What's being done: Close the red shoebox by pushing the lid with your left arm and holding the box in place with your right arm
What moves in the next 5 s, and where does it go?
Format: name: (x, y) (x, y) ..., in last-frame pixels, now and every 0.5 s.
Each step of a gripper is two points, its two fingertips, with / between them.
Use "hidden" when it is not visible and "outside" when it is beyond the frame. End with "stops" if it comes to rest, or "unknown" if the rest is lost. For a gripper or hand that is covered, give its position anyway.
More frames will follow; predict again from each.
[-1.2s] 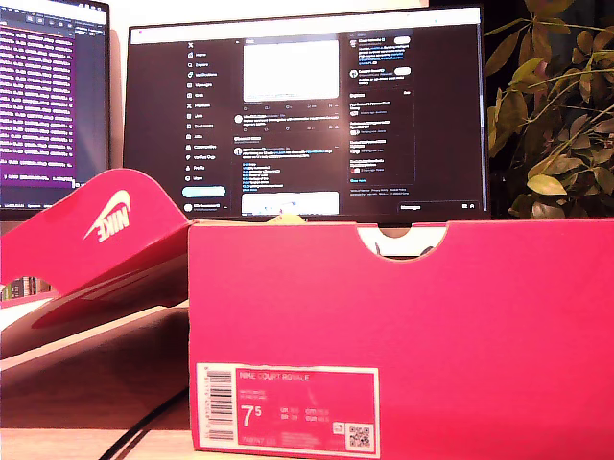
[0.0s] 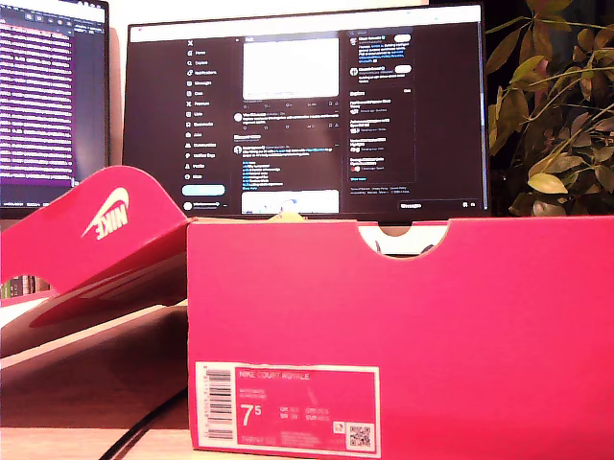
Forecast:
red Nike shoebox: (363, 321) (363, 321) (363, 321) (365, 321) (374, 318) (379, 314) (366, 305) (354, 296) (346, 292) (356, 309) (367, 327)
left gripper: outside outside outside outside outside outside outside outside (176, 20)/(173, 26) (204, 18)/(201, 24) (232, 15)/(229, 22)
right gripper: outside outside outside outside outside (574, 304)/(578, 310) (558, 298)/(561, 305) (541, 292)/(545, 299) (524, 277)/(528, 284) (505, 222)/(510, 230) (486, 168)/(492, 177)

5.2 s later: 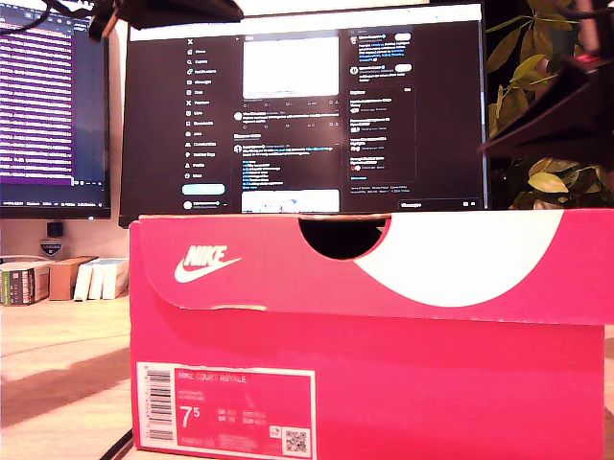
left gripper: (243, 13)/(240, 21) (237, 35)/(234, 42) (182, 34)/(179, 42) outside outside outside outside outside outside outside outside
right gripper: (479, 147)/(485, 155) (477, 187)/(482, 195) (507, 152)/(513, 157) outside outside outside outside outside outside outside outside

